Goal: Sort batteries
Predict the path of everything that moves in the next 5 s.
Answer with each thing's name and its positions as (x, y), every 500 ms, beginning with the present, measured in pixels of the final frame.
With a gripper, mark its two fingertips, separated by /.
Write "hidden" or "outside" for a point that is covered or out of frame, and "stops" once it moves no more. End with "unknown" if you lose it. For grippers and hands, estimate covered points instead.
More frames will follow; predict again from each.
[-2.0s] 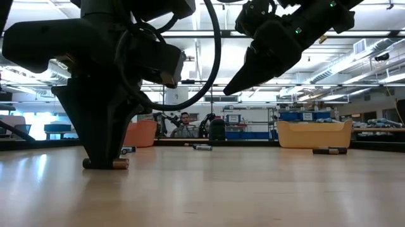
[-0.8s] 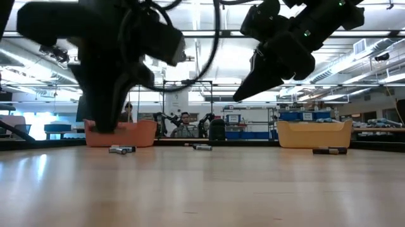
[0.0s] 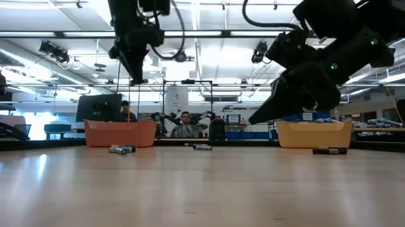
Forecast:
black and copper battery: (139, 81) (132, 105) hidden hidden hidden hidden hidden hidden hidden hidden hidden
robot's left gripper: (137, 83)/(138, 83) (131, 106)/(132, 106) (124, 129)/(125, 129) (124, 129)/(128, 129) (130, 116)/(133, 116) (154, 82)/(157, 82) (178, 88)/(180, 87) (166, 102)/(167, 101) stops
robot's right gripper: (252, 121)/(252, 121) (249, 117)/(249, 117) (249, 117)/(249, 117) (247, 117)/(247, 117) (245, 117)/(245, 117) (242, 118)/(242, 118) (238, 118)/(238, 118) (222, 105)/(224, 106) (215, 119)/(218, 121) (261, 122)/(261, 125) (393, 114)/(383, 120)

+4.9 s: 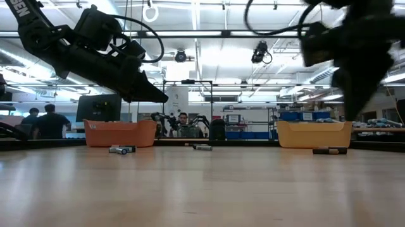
robot's right gripper: (356, 116)/(351, 120) outside outside outside outside outside outside outside outside outside outside

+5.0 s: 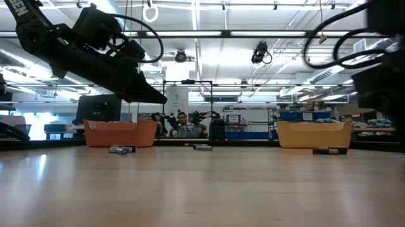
robot's left gripper: (165, 101)/(166, 101) (165, 103)/(165, 102) (164, 104)/(165, 103) (164, 103)/(165, 103) (164, 103)/(165, 103) (167, 99)/(167, 98) (177, 86)/(178, 84) (175, 91)/(176, 89) (174, 100)/(174, 98) (192, 118)/(192, 117) (196, 129)/(194, 131)
robot's right gripper: outside (338, 118)/(332, 116) (295, 110)/(304, 108) (302, 112)/(313, 111) (300, 125)/(312, 124) (293, 107)/(293, 107) (266, 86)/(266, 86) (251, 97)/(251, 97) (239, 116)/(240, 116) (238, 117)/(238, 118) (238, 119)/(239, 119)

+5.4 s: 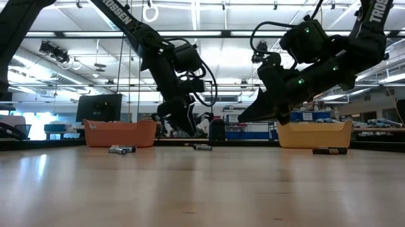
dark battery: (200, 146) (200, 146) (200, 146) (191, 134) (168, 104) (145, 74) (132, 55) hidden hidden hidden hidden
robot's left gripper: (193, 132)/(191, 135) (196, 137)/(192, 140) (196, 147)/(191, 149) (192, 149)/(190, 150) (188, 133)/(187, 134) (173, 74)/(172, 74) (73, 44)/(69, 42) outside outside outside outside

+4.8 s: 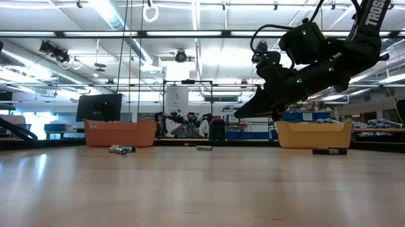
black and copper battery: hidden hidden hidden hidden hidden hidden hidden hidden (389, 141) (320, 80) (267, 40)
robot's left gripper: outside outside (136, 70)/(136, 69) (179, 104)/(179, 104) (193, 105)/(192, 104) (194, 103)/(194, 103) (193, 104)/(193, 104) (196, 105)/(195, 105) (207, 120)/(207, 120) (243, 64)/(242, 63) (252, 39)/(250, 27)
robot's right gripper: (235, 115)/(235, 115) (234, 112)/(234, 113) (259, 128)/(259, 128) (372, 114)/(370, 116) outside outside outside outside outside (332, 87)/(320, 78) (270, 46)/(266, 37)

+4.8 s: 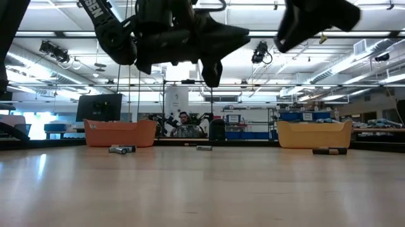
black and copper battery: (279, 44) (259, 37) (254, 35) (249, 34) (240, 42) (187, 55) (142, 85) hidden hidden hidden hidden
robot's left gripper: (248, 38)/(247, 32) (254, 38)/(253, 21) (254, 41)/(254, 25) (254, 34)/(254, 28) (245, 45)/(245, 42) (191, 55)/(192, 54) (140, 90)/(140, 90) (116, 123)/(118, 123) (119, 133)/(120, 133) (122, 129)/(125, 129) (142, 104)/(145, 104)
robot's right gripper: (284, 52)/(279, 43) (263, 45)/(259, 35) (257, 42)/(254, 32) (253, 41)/(250, 31) (260, 44)/(258, 34) (271, 97)/(271, 96) (234, 128)/(234, 128) (238, 132)/(238, 132) (238, 131)/(238, 131) (236, 129)/(236, 129) (222, 108)/(222, 108)

